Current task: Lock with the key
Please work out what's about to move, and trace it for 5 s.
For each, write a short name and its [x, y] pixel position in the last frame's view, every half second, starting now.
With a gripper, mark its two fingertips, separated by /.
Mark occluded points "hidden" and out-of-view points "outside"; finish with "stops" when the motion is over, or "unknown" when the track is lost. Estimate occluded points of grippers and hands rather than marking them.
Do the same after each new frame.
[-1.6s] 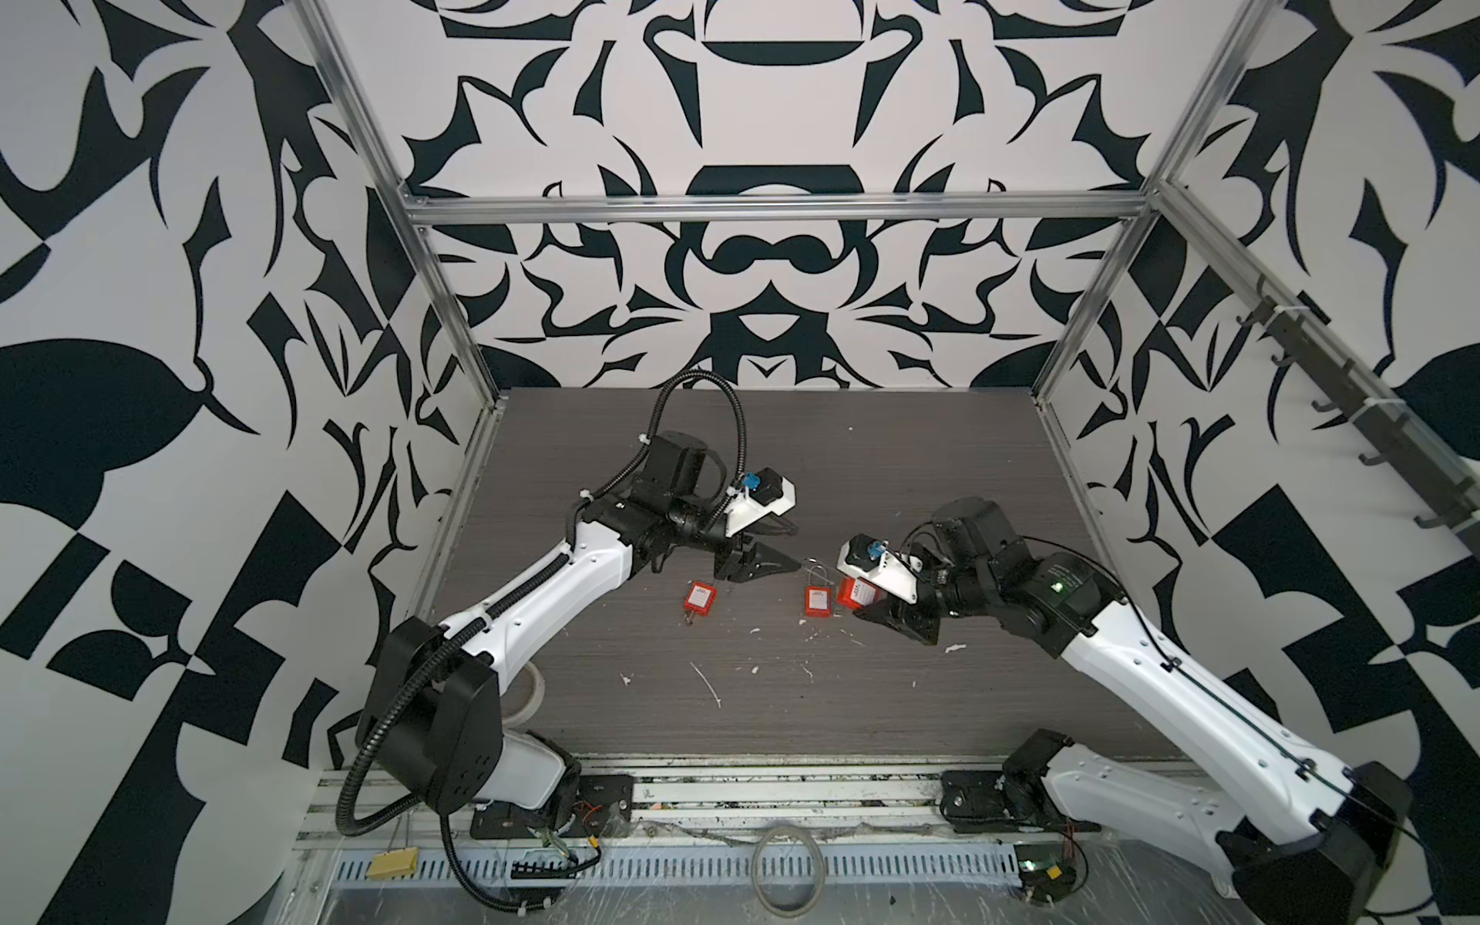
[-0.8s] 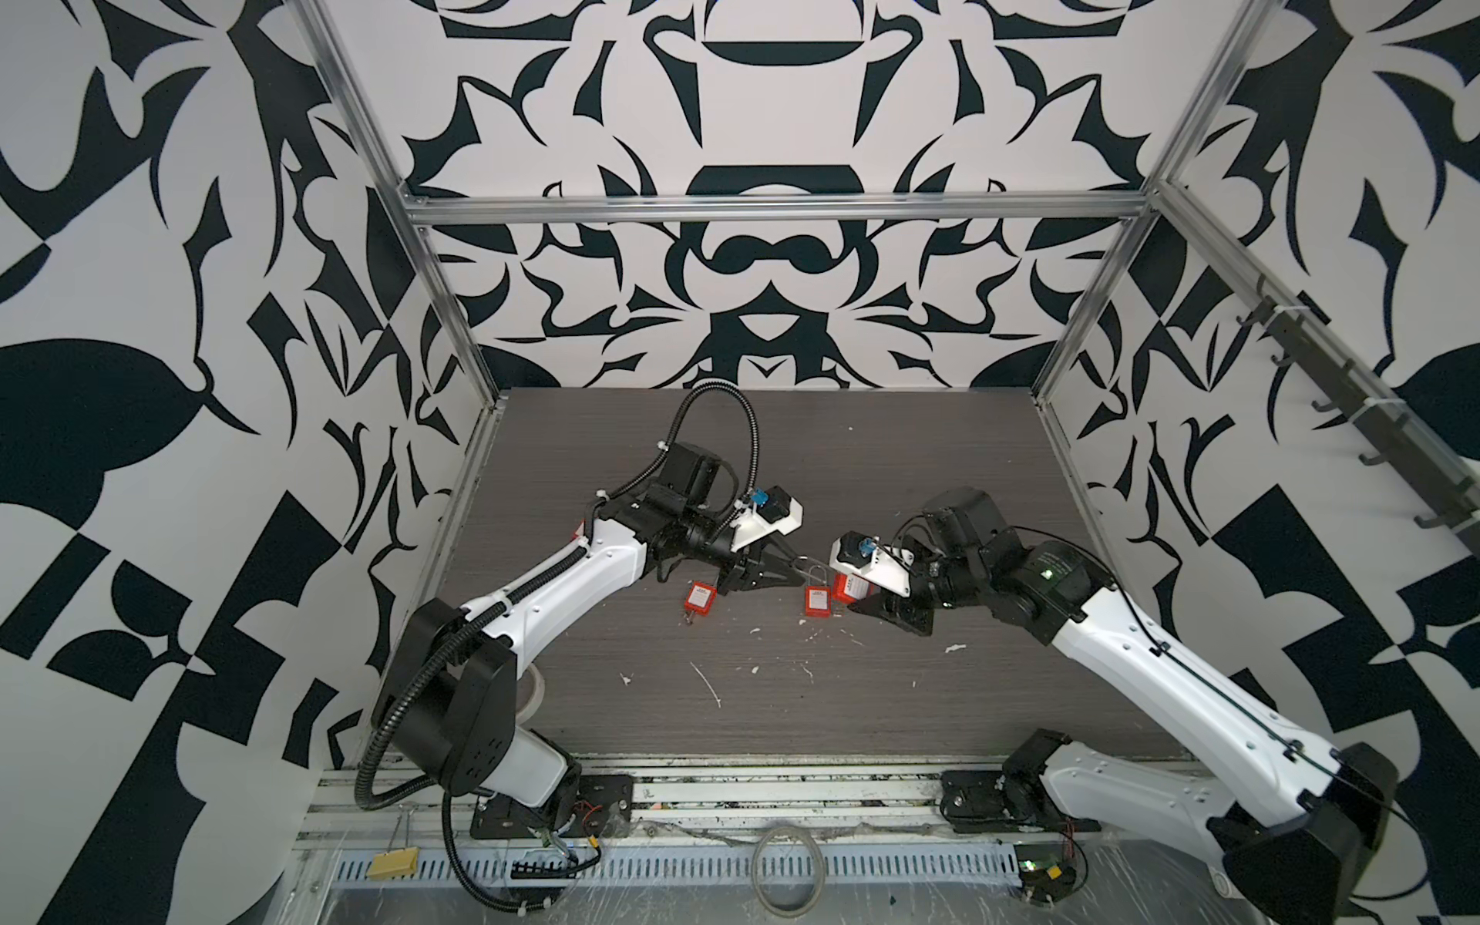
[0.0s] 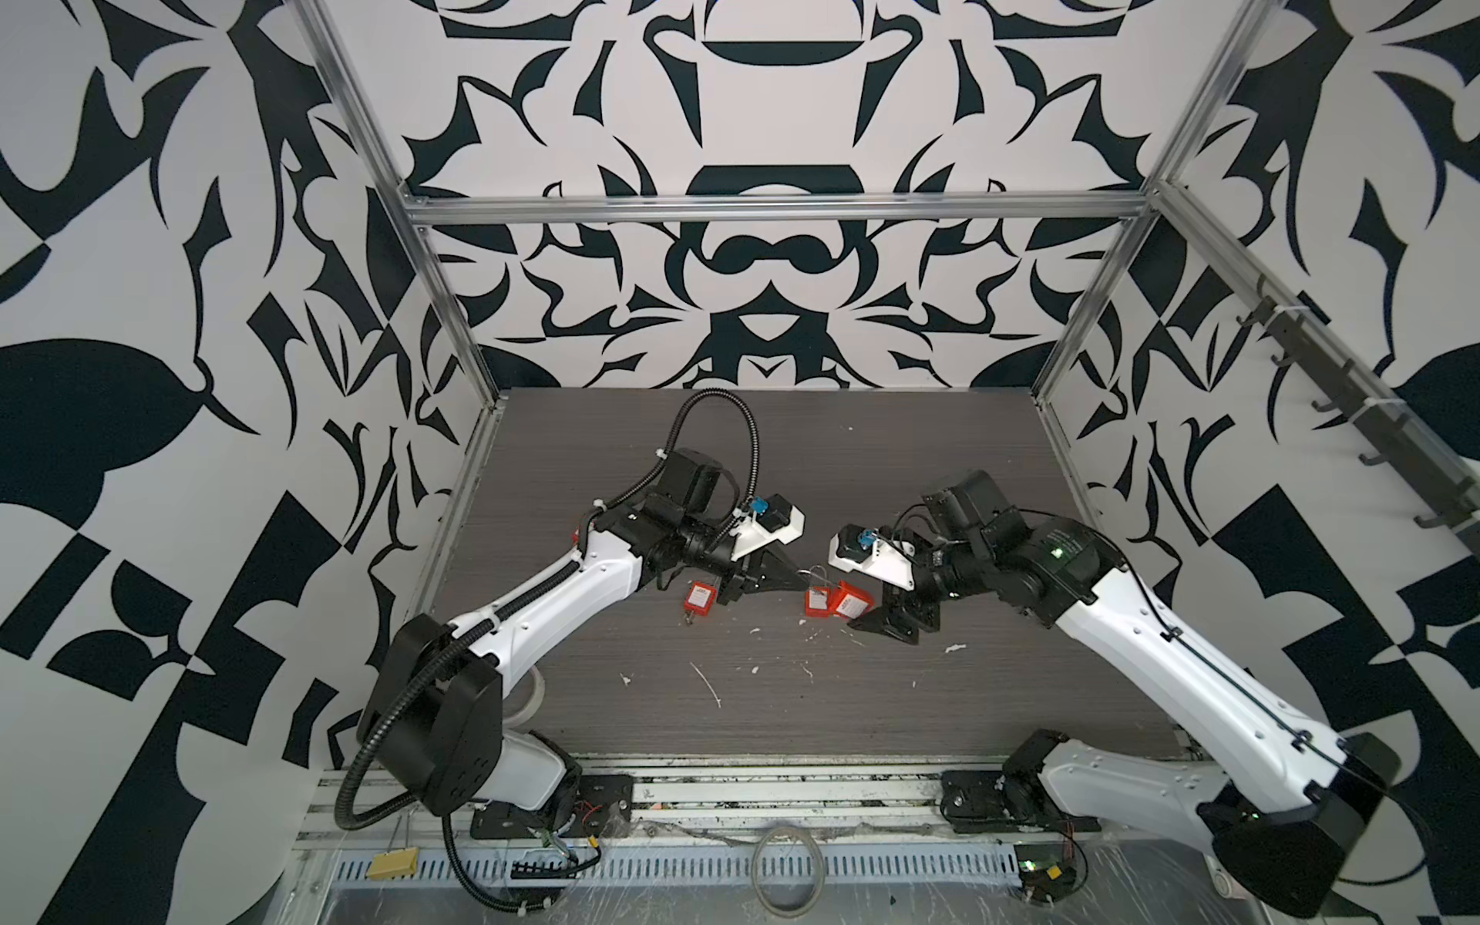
robot's right gripper: [851, 623]/[855, 567] [854, 628]/[855, 603] [854, 629]/[854, 615] [843, 619]/[844, 604] [825, 621]/[828, 583] [849, 628]/[854, 575] [884, 625]/[890, 579] [870, 615]/[874, 595] [884, 624]/[889, 588] [874, 621]/[875, 610] [872, 619]/[872, 618]

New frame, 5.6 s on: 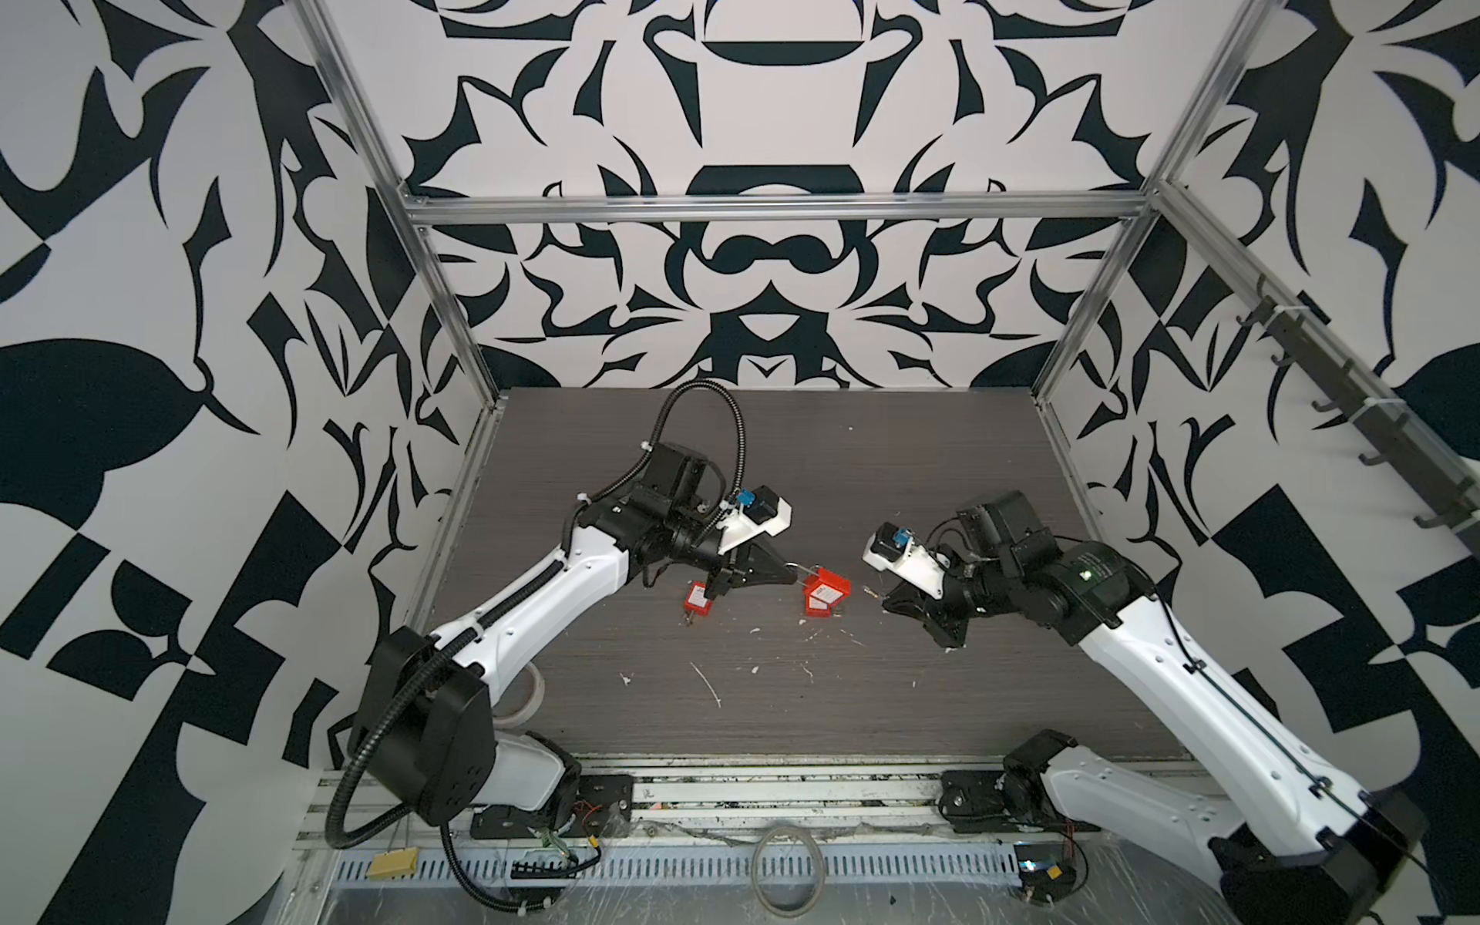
red padlock: [826, 587] [814, 630] [819, 660] [819, 672] stops
robot's left gripper: [794, 575]/[794, 578] [789, 612]/[789, 614] [808, 645]/[808, 647] [806, 654]/[806, 656] [812, 644]/[813, 650] [821, 614]/[826, 633] [773, 546]/[784, 564] [724, 551]/[744, 572] [693, 548]/[730, 570] [675, 556]/[725, 576] [668, 578]/[722, 585]
robot's right gripper: [885, 605]/[886, 604] [892, 572]/[893, 572] [886, 635]/[887, 635] [881, 670]/[882, 670] [877, 669]/[878, 669] [874, 676]/[875, 676] [864, 682]/[865, 682] [847, 671]/[848, 671] [838, 668]/[843, 667] [838, 647]/[863, 643] [833, 599]/[882, 592]

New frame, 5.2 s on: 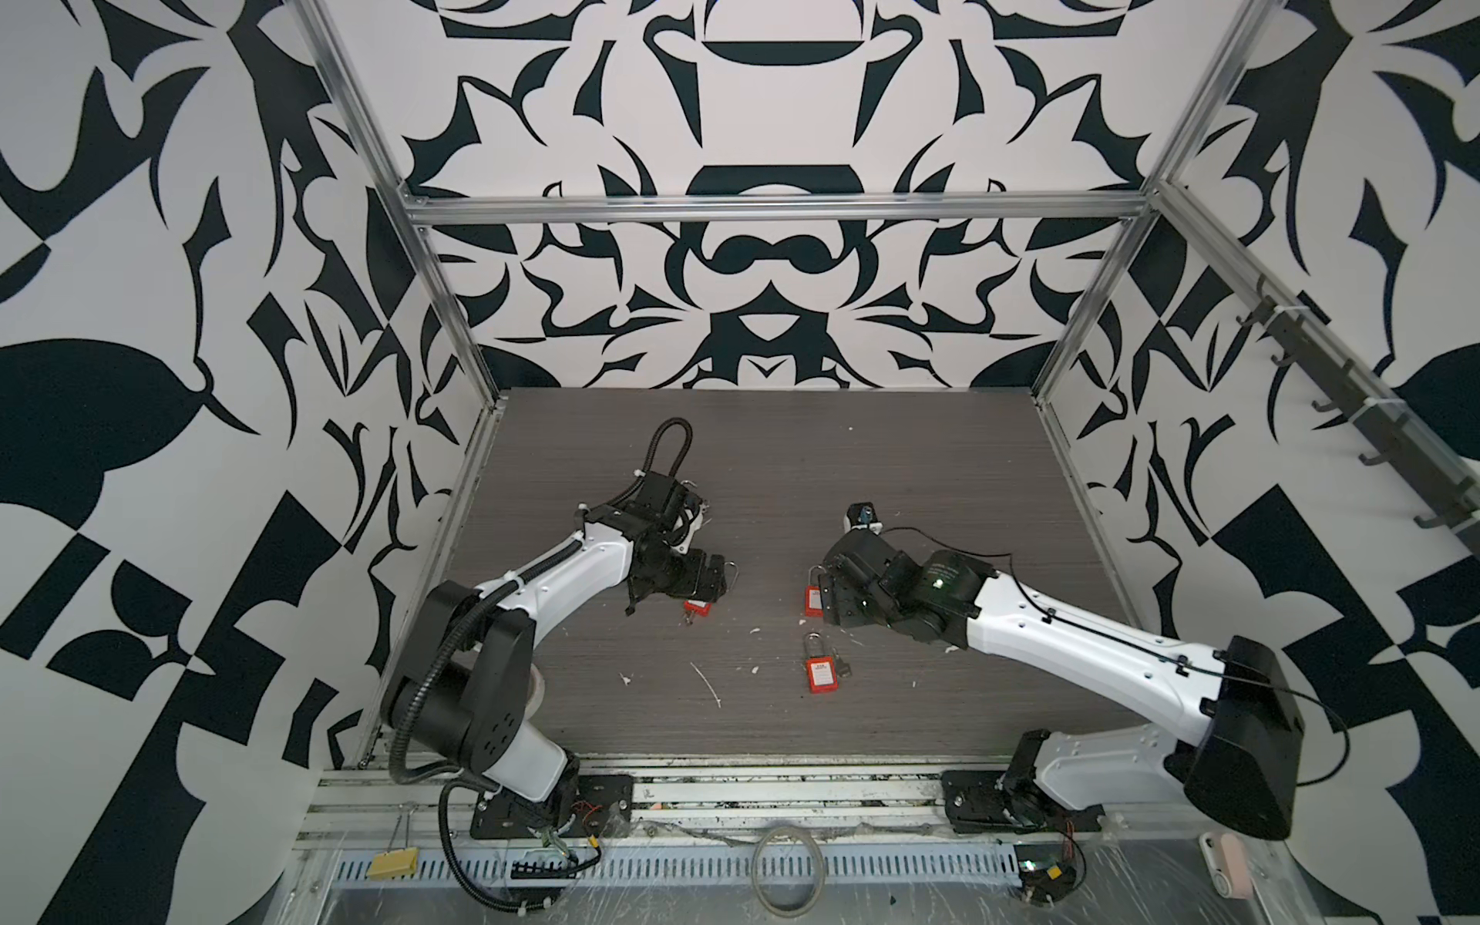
red padlock: [698, 601] [702, 603] [710, 603] [722, 602] [724, 603] [724, 604] hidden hidden hidden hidden [770, 631]
robot's left gripper: [670, 585]/[723, 589] [686, 592]/[737, 590] [713, 613]/[763, 602] [685, 558]/[733, 544] [610, 562]/[657, 539] [612, 575]/[658, 553] [609, 575]/[656, 556] [617, 567]/[659, 553] [674, 558]/[699, 571] [713, 594]/[719, 628] [727, 602]/[730, 627]
robot's right gripper: [828, 592]/[882, 584] [845, 570]/[907, 574] [823, 573]/[883, 571] [794, 588]/[840, 575] [719, 598]/[757, 575] [715, 615]/[746, 591] [717, 617]/[736, 598] [726, 617]/[740, 600] [777, 629]/[783, 604] [791, 644]/[792, 615] [782, 647]/[782, 618]

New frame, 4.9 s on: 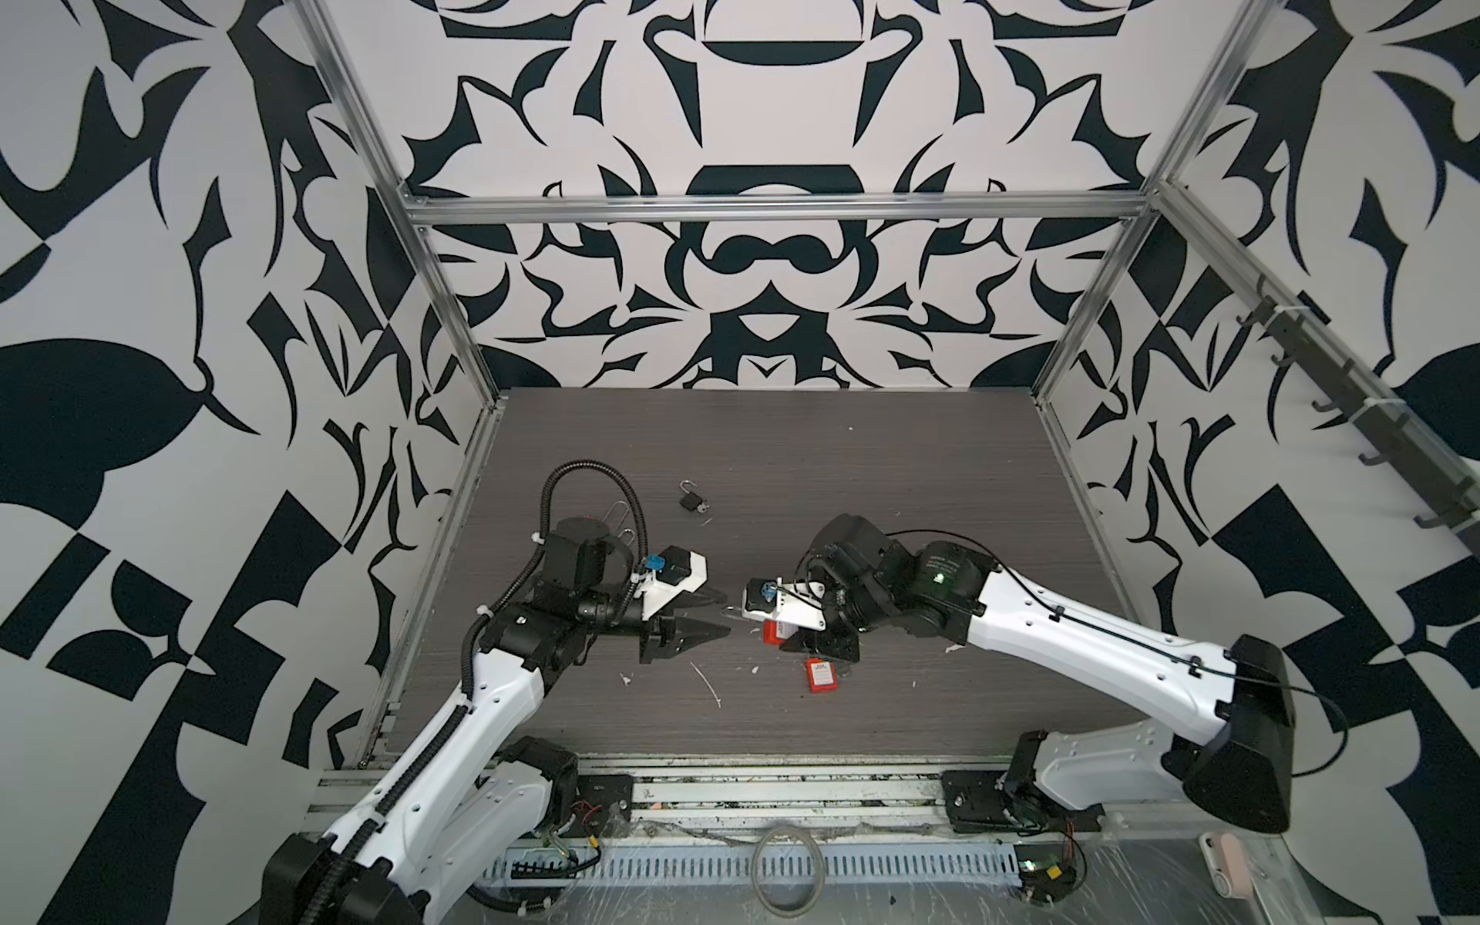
red padlock: [770, 631] [768, 629] [774, 630] [783, 634] [791, 634] [797, 630] [806, 619] [813, 616] stops
robot's left gripper: [725, 599]/[728, 630] [732, 612]/[732, 614] [738, 616]/[738, 619] [749, 623]/[749, 625] [766, 632]/[766, 635] [777, 628]/[777, 630] [785, 610]/[786, 612] stops
robot's right gripper: [783, 647]/[783, 618] [778, 645]/[778, 616] [783, 654]/[783, 604] [792, 648]/[791, 632] [802, 656]/[801, 642] [804, 647]/[803, 634] [801, 633]/[801, 599] [851, 620]/[855, 582] [846, 641]/[848, 609] [841, 628]/[843, 615] [861, 641]/[864, 612]

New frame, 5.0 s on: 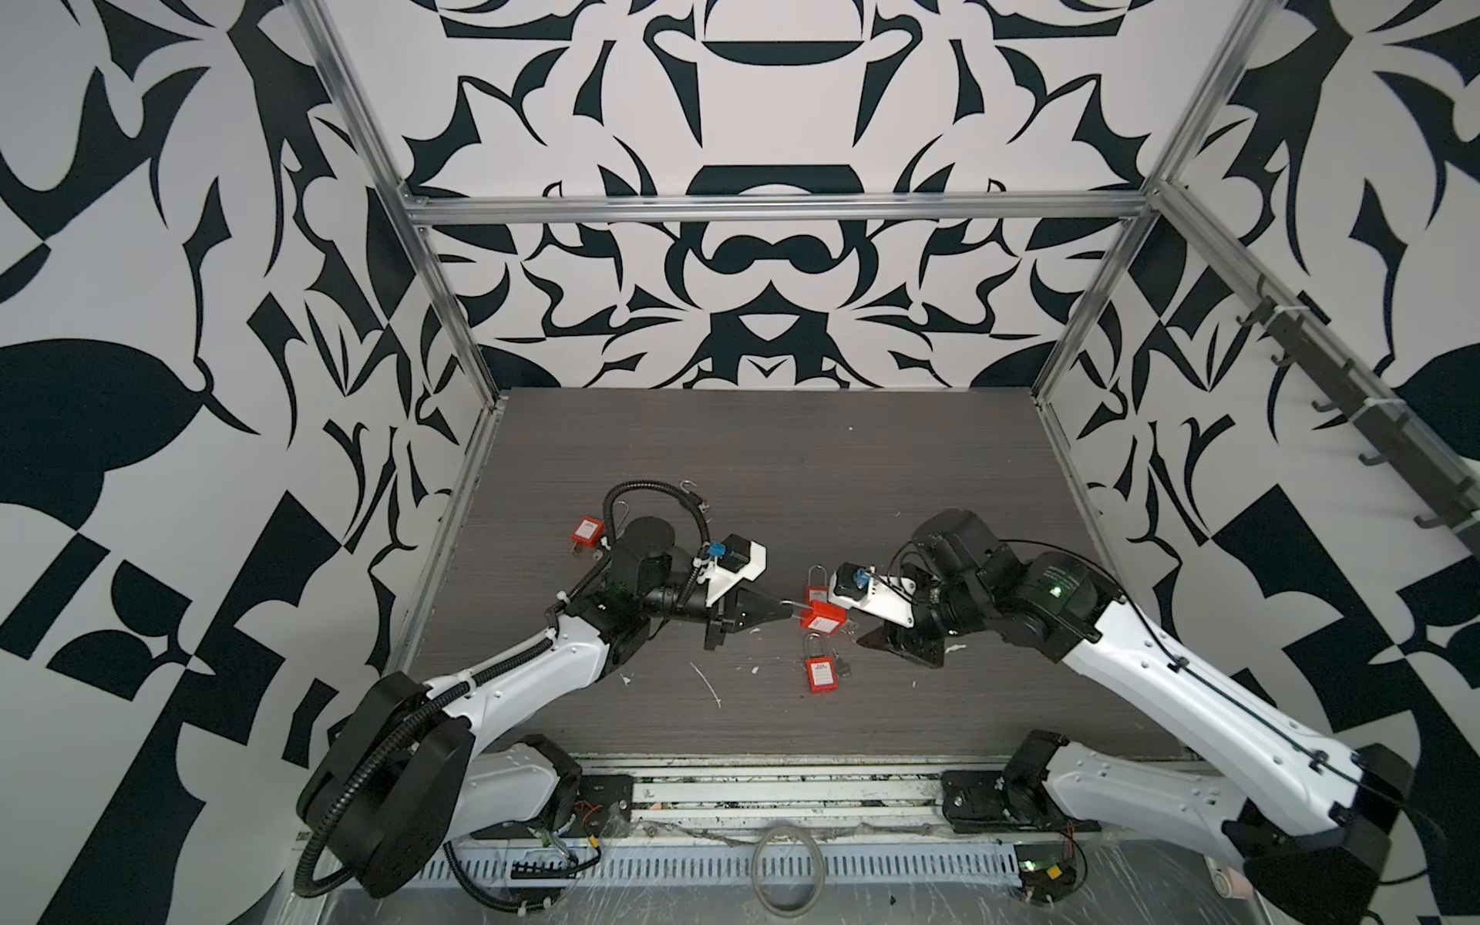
red padlock: [821, 617] [826, 621] [830, 624] [821, 606] [789, 580] [758, 601] [765, 613] stops
robot's left gripper: [791, 608]/[792, 611] [796, 611]/[796, 614] [798, 611]/[798, 614] [791, 595]/[791, 597] [770, 566]/[770, 567] [752, 582]/[752, 584] [760, 594]/[760, 595] [764, 574]/[765, 583] [751, 537]/[758, 547] [723, 565]/[733, 569] [722, 587]/[733, 587]
robot's right gripper: [861, 641]/[864, 612] [854, 634]/[855, 620] [857, 636]/[857, 635] [887, 643]/[887, 642] [888, 618]/[889, 617] [883, 617]/[883, 616] [870, 608]/[871, 608] [867, 609]/[868, 608] [852, 617]/[853, 616] [798, 614]/[799, 614] [775, 611]/[776, 611]

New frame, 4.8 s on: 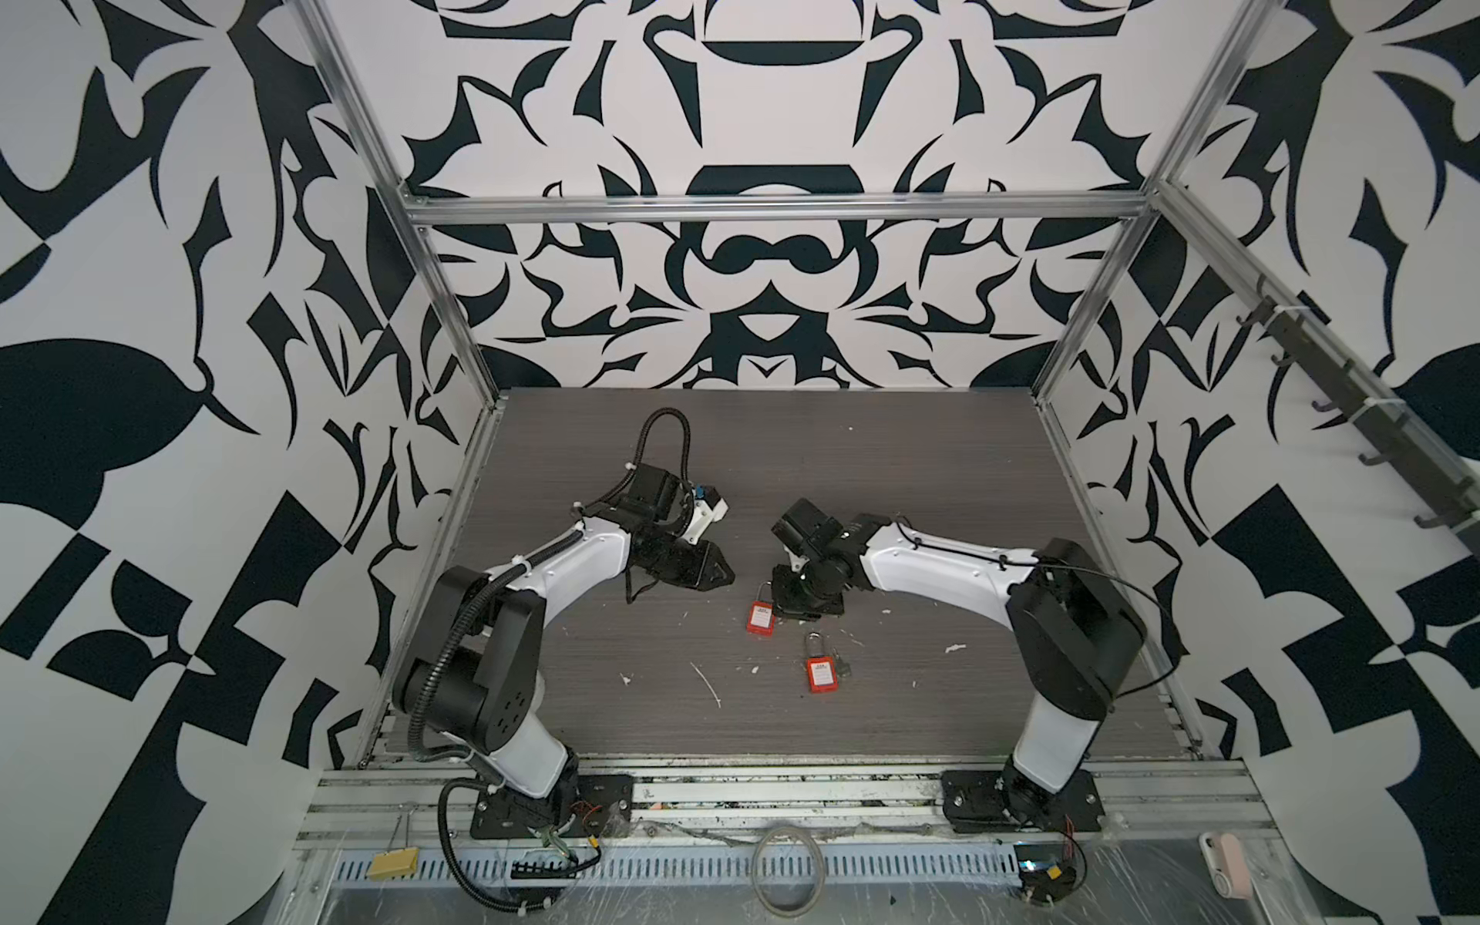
red padlock: hidden hidden [590, 532] [590, 532] [590, 532] [590, 532] [587, 534] [587, 539] hidden hidden [654, 580]
robot's left gripper: [721, 577]/[732, 579] [724, 602]/[736, 601] [734, 618]/[744, 617] [725, 573]/[738, 572] [601, 488]/[623, 487] [579, 506]/[609, 504] [575, 524]/[604, 525] [573, 532]/[600, 533] [576, 530]/[598, 531] [597, 528]/[619, 524] [666, 589]/[687, 578]
robot's right gripper: [783, 613]/[784, 613] [775, 613]/[776, 613] [771, 615]/[773, 615] [775, 602]/[798, 600] [779, 582]/[810, 575] [779, 587]/[811, 578] [777, 596]/[807, 586] [777, 598]/[807, 587] [774, 602]/[805, 591] [775, 589]/[805, 578] [782, 601]/[812, 588]

